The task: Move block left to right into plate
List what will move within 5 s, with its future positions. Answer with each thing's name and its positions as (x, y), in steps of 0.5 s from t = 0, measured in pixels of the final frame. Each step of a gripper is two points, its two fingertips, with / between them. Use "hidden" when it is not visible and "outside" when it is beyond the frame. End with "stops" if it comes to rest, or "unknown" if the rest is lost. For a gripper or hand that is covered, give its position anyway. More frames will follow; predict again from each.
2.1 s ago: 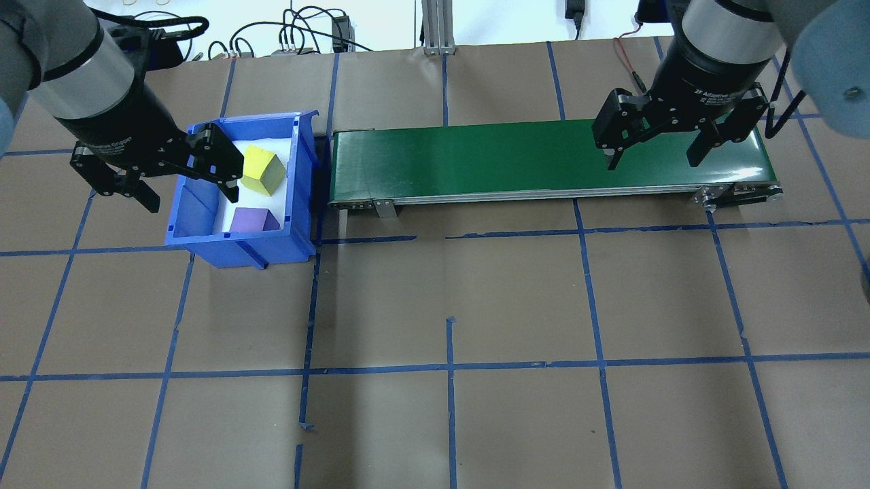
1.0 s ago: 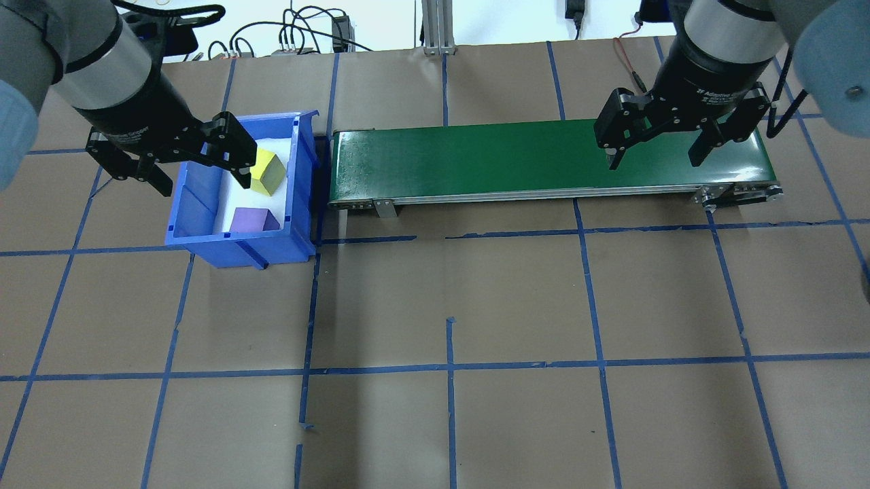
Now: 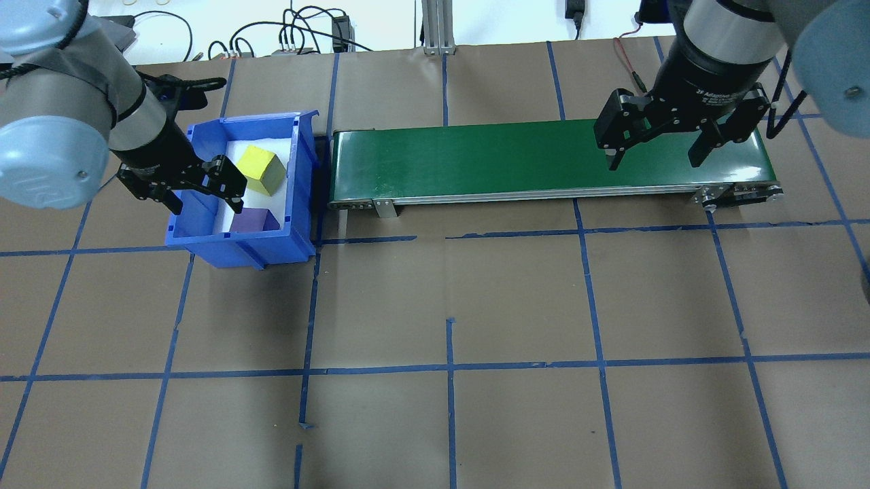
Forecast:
purple block: (254, 227) (254, 227) (254, 227) (254, 227) (242, 217) (211, 179) (249, 140) (337, 142) (356, 144) (374, 145) (391, 144)
robot's left gripper: (182, 209)/(238, 208) (216, 216)/(266, 213) (226, 225)/(273, 222) (247, 233)/(273, 232) (240, 222)/(256, 222) (208, 177)/(226, 177) (242, 137)/(262, 137) (333, 140)/(350, 139) (327, 142)/(376, 139) (303, 130)/(354, 128) (221, 120)/(270, 127)

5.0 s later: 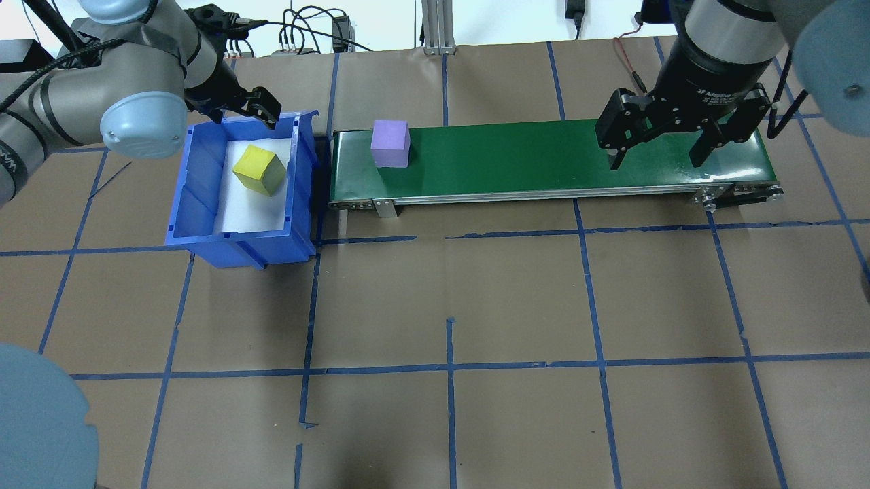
purple block: (390, 144) (408, 143) (427, 143) (445, 142) (464, 141) (483, 139) (502, 139) (521, 138) (539, 137) (558, 136) (576, 136)
yellow block: (260, 170) (260, 170) (260, 170) (260, 170) (252, 150) (277, 136) (335, 146) (362, 164) (380, 163) (399, 161) (417, 160)
robot's left gripper: (223, 120)/(273, 125) (221, 142)/(266, 148) (233, 167)/(275, 175) (247, 176)/(272, 183) (238, 156)/(260, 163) (255, 124)/(281, 131) (315, 142)/(350, 147) (326, 147)/(376, 152) (302, 128)/(357, 133) (194, 151)/(262, 149) (166, 176)/(237, 169)
robot's right gripper: (614, 163)/(690, 161) (614, 163)/(690, 161) (614, 163)/(690, 161) (614, 163)/(690, 161) (615, 163)/(691, 161) (616, 160)/(692, 158) (626, 156)/(703, 155) (632, 155)/(709, 154) (649, 133)/(724, 140) (706, 99)/(768, 113) (677, 100)/(728, 114)

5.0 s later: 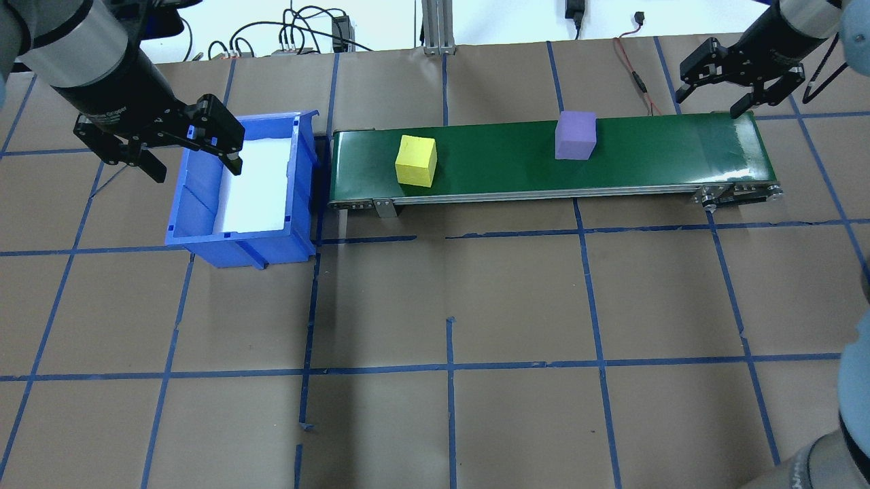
purple block: (575, 136) (595, 134) (613, 134) (633, 133) (658, 135) (777, 145) hidden hidden hidden hidden hidden
yellow block: (416, 160) (435, 160) (454, 159) (473, 158) (491, 156) (509, 156) (527, 155) (548, 155) (567, 154) (585, 152) (603, 152)
robot's right gripper: (678, 99)/(730, 114) (643, 104)/(689, 123) (615, 107)/(659, 124) (612, 114)/(653, 128) (646, 141)/(654, 143) (752, 145)/(761, 144) outside outside outside outside (769, 137)/(824, 152)

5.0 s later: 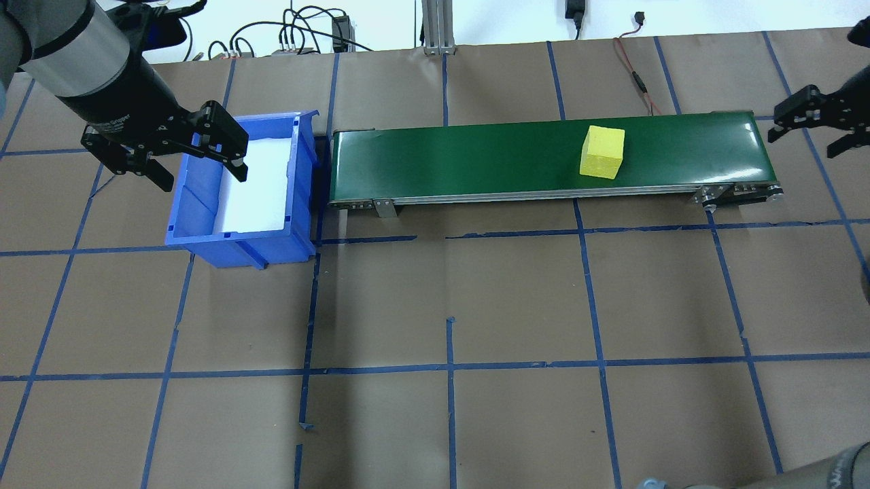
yellow block: (602, 152) (619, 151) (637, 151) (652, 149) (688, 151) (792, 167) hidden hidden hidden hidden hidden
robot's right gripper: (776, 140)/(832, 154) (677, 108)/(721, 136) (640, 112)/(681, 140) (638, 134)/(656, 146) (673, 146)/(686, 150) (780, 164)/(795, 166) outside outside outside outside (835, 232)/outside

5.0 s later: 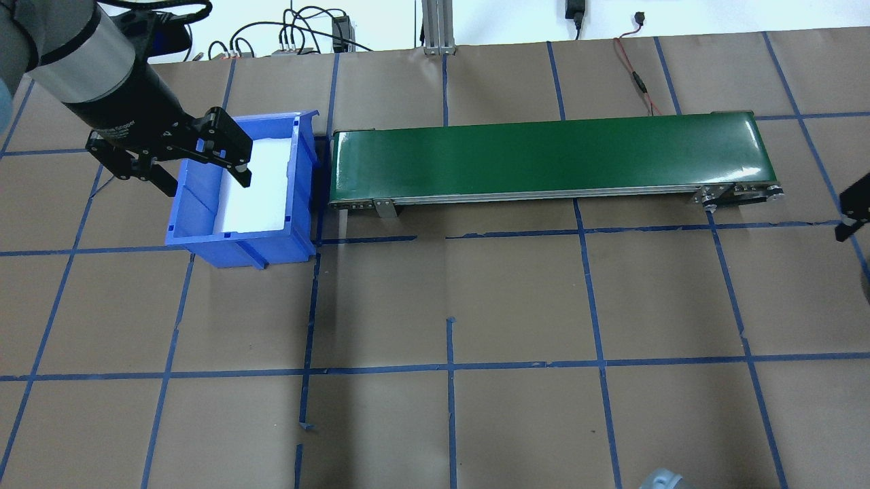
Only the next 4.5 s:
robot's right gripper: (843, 235)/outside (671, 175)/(756, 185) (601, 203)/(684, 201) (621, 182)/(702, 184) (622, 160)/(701, 164) (625, 158)/(704, 162) (626, 159)/(705, 162) (624, 165)/(702, 168) stops

